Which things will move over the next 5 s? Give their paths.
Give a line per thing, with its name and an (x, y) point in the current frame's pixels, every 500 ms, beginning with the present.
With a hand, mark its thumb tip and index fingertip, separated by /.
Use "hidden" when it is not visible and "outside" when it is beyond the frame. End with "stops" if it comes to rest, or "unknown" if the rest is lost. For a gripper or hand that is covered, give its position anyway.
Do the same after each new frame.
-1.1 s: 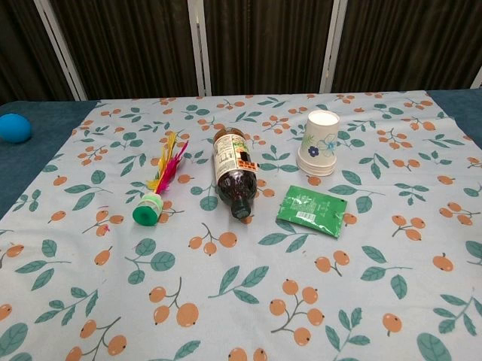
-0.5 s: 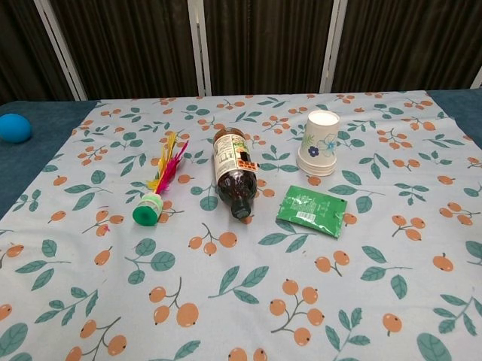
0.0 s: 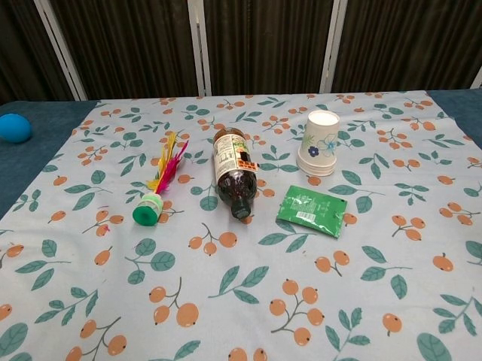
shuttlecock with yellow and pink feathers: (159, 183) (159, 183) (159, 183) (159, 183) (159, 183) (159, 183) (158, 183) (159, 183) (158, 179) (161, 155) (154, 132)
five-fingered robot hand: outside outside (47, 146)/(90, 109) (107, 141)/(136, 121) (144, 146)/(166, 130) (156, 151)/(174, 138) (158, 153)/(168, 144) (162, 150)/(167, 146) (161, 144)/(167, 142) (155, 121)/(162, 118) (140, 98)/(147, 94)

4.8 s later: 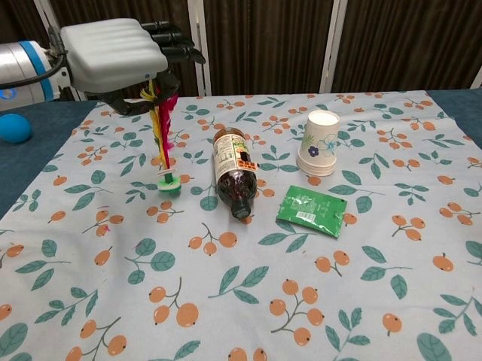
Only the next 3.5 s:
shuttlecock with yellow and pink feathers: (163, 137) (139, 126) (156, 143) (151, 166) (143, 182) (145, 186) (143, 199) (146, 208)
five-fingered robot hand: (149, 107)/(156, 102) (126, 86)/(135, 80) (136, 114)/(140, 108) (137, 135)/(142, 130) (130, 147)/(134, 143) (125, 154)/(130, 150) (110, 169)/(136, 146) (101, 163)/(166, 102)

